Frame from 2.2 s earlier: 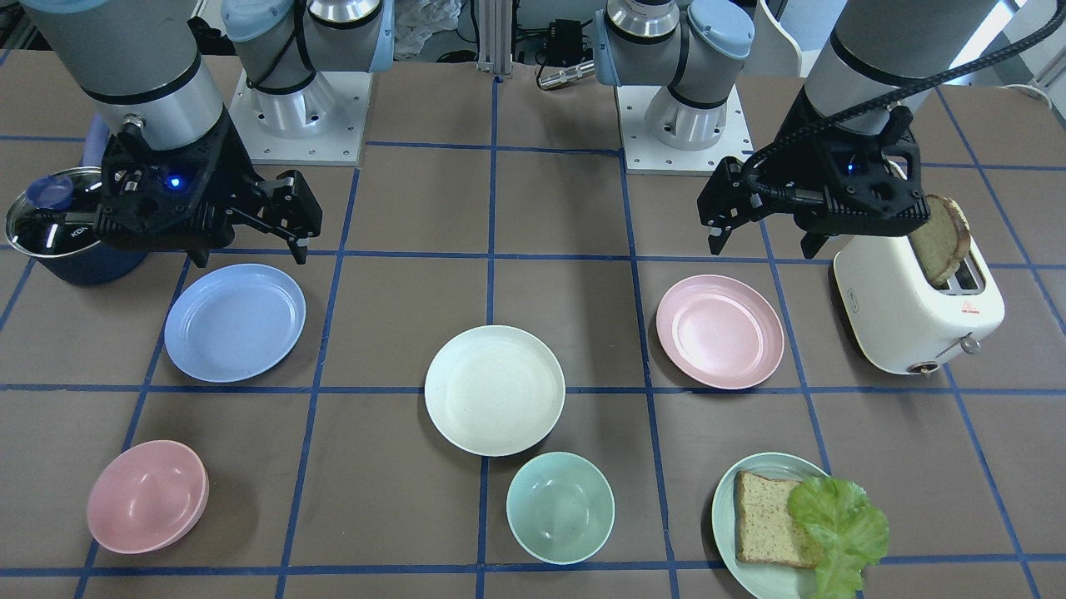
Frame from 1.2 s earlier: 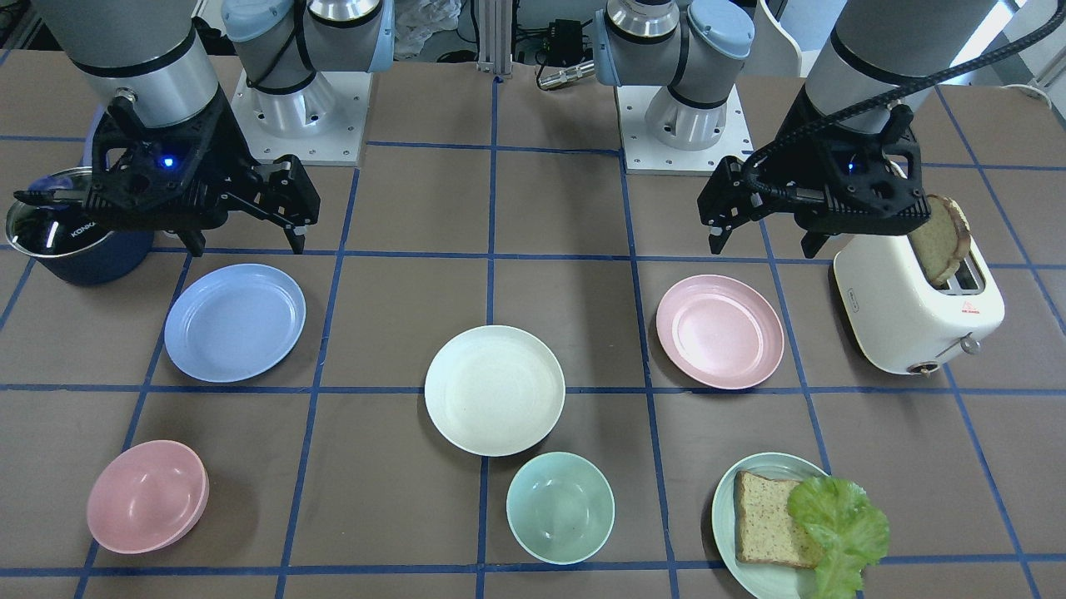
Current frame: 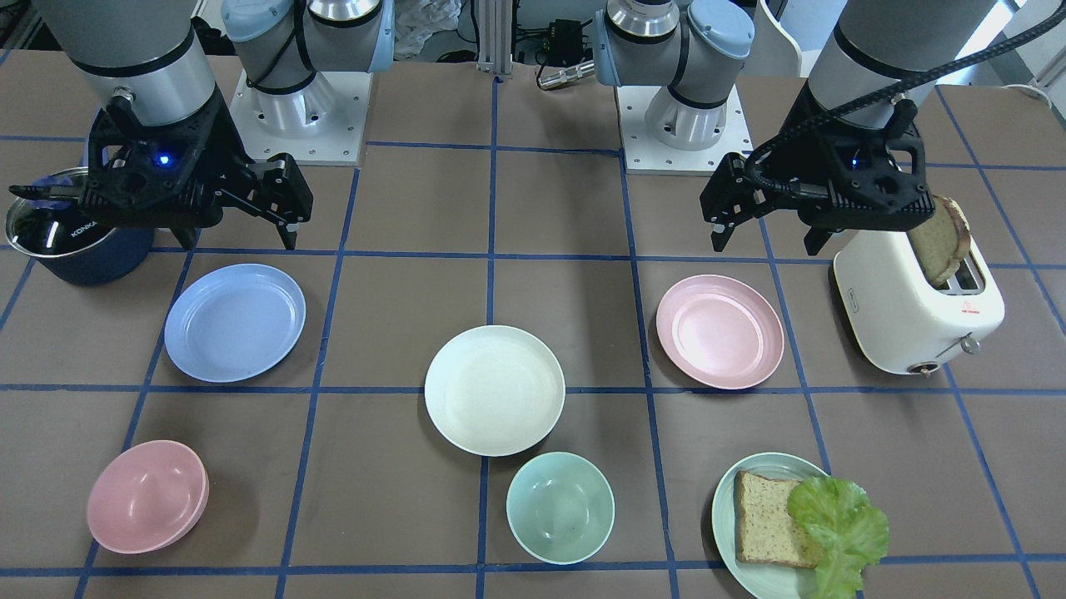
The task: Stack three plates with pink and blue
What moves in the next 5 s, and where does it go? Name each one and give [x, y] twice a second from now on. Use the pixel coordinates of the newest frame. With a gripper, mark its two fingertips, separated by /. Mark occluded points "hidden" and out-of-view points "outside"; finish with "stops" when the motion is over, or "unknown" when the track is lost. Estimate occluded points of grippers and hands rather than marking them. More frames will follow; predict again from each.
pink plate: [720, 331] [720, 331] [720, 331] [720, 331] [720, 331] [721, 332] [723, 334] [720, 339] [708, 351] [674, 364] [620, 373]
robot's left gripper: [807, 248]/[721, 245] [806, 248]/[720, 246] [789, 259]/[708, 257] [745, 289]/[676, 288] [706, 315]/[647, 315] [691, 324]/[637, 326] [668, 334]/[654, 334] [665, 337]/[660, 337] [654, 344]/[651, 344] [626, 353]/[623, 353] [538, 371]/[534, 371]
robot's right gripper: [286, 247]/[195, 247] [255, 250]/[161, 249] [211, 251]/[124, 251] [191, 256]/[106, 255] [170, 269]/[87, 269] [160, 274]/[81, 274] [152, 289]/[80, 288] [160, 293]/[96, 293] [169, 295]/[109, 295] [172, 297]/[118, 298] [176, 303]/[126, 307]

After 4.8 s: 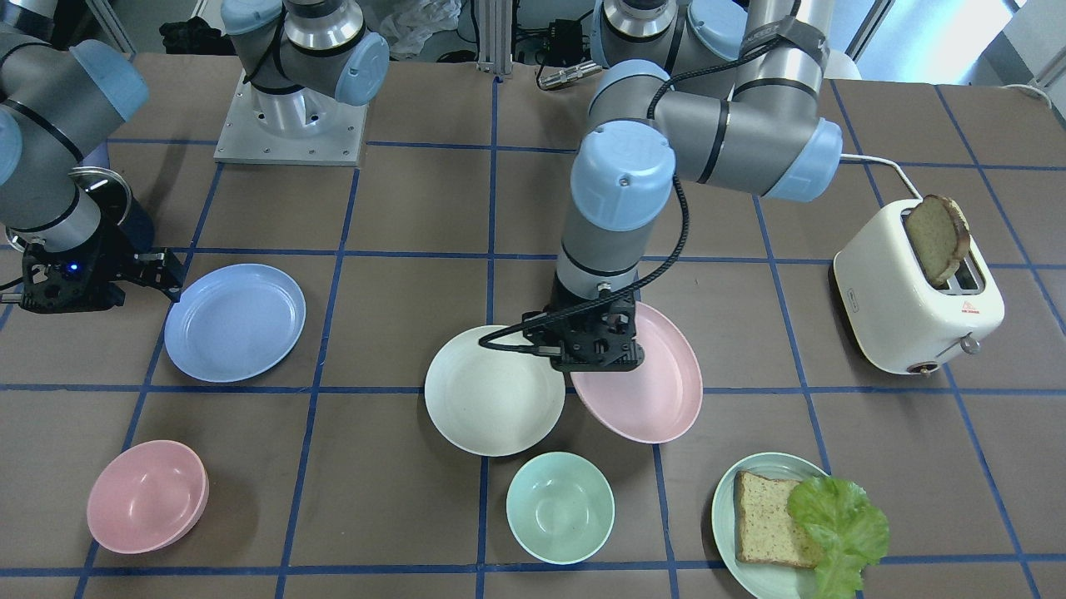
pink plate: [636, 373] [591, 372] [545, 372] [499, 371] [498, 376] [498, 381] stops
blue plate: [235, 321] [235, 321] [235, 321] [235, 321] [235, 321] [235, 321] [234, 322] [229, 327] [224, 332] [237, 325] [258, 315]
robot's left gripper: [578, 364]/[575, 364] [474, 375]/[471, 375] [437, 367]/[434, 367] [433, 369]/[429, 369] [453, 376]/[414, 378] [501, 348]/[427, 351] [626, 254]/[542, 249] [736, 214]/[651, 209] [778, 217]/[695, 216] stops
robot's right gripper: [175, 300]/[122, 304] [178, 308]/[133, 312] [180, 318]/[138, 321] [178, 325]/[143, 328] [179, 327]/[150, 329] [180, 329]/[156, 330] [179, 331]/[159, 332] [168, 333]/[166, 333] [156, 335]/[153, 335] [164, 332]/[161, 332] [187, 318]/[185, 318]

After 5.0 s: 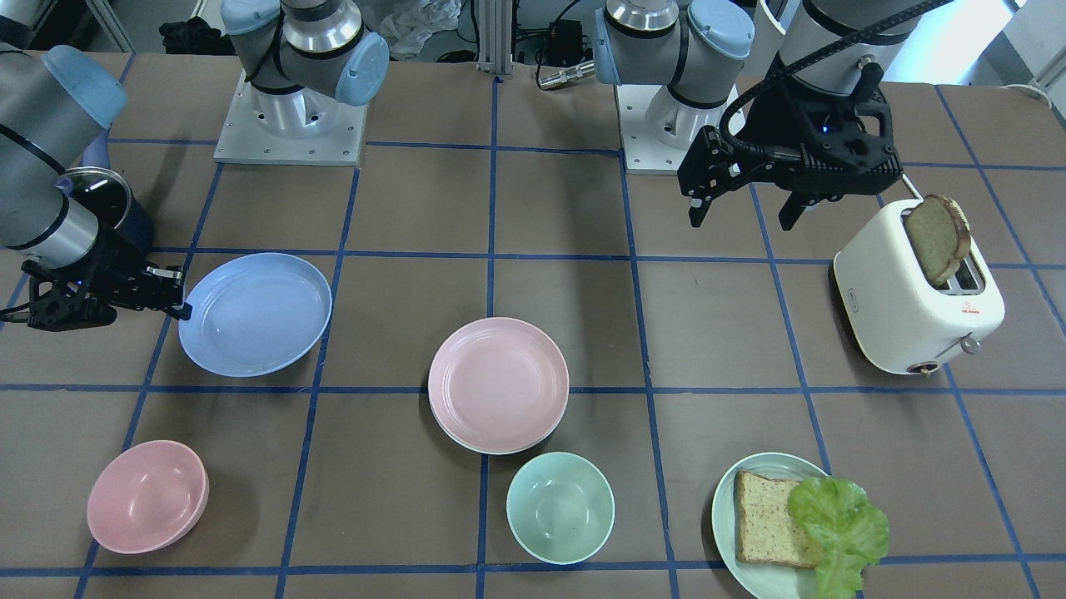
blue plate: [255, 314] [293, 318] [332, 322] [395, 340] [464, 362] [481, 371] [489, 378] [497, 382] stops
robot's right gripper: [185, 318]/[183, 319] [216, 322]/[214, 322] [275, 328]/[273, 329] [337, 348]/[335, 348] [394, 360]/[391, 360] [419, 371]/[416, 371] [424, 380]/[422, 380] [429, 380]/[426, 380] [430, 381]/[428, 381] [434, 381]/[426, 381] [445, 384]/[404, 384]

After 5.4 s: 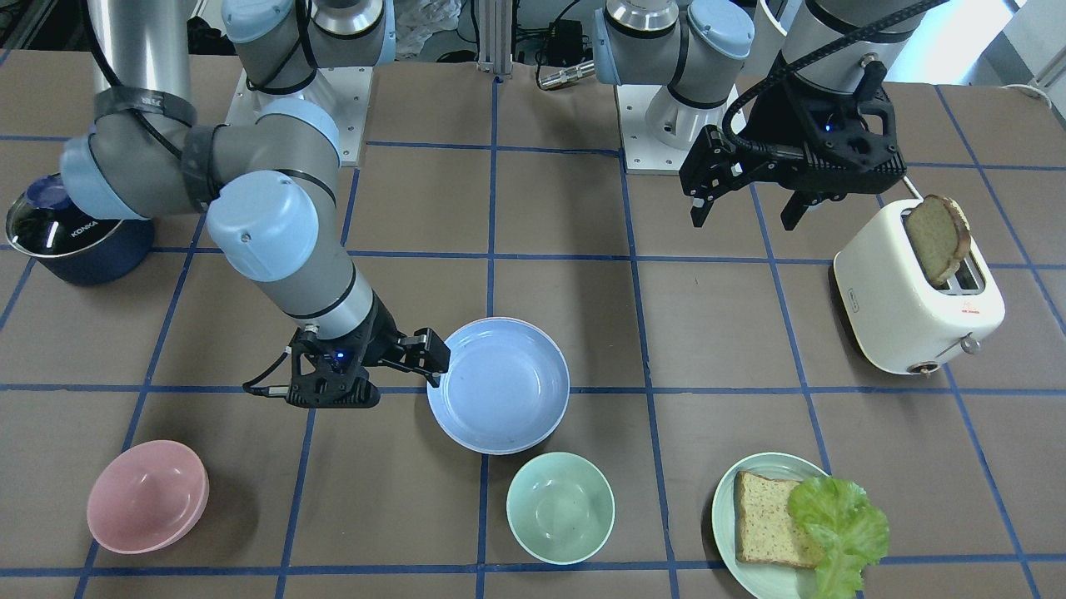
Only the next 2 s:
robot's right gripper: [432, 382]/[367, 383] [380, 350]/[306, 355] [314, 271]/[232, 272] [303, 207]/[220, 206] [306, 187]/[223, 187]

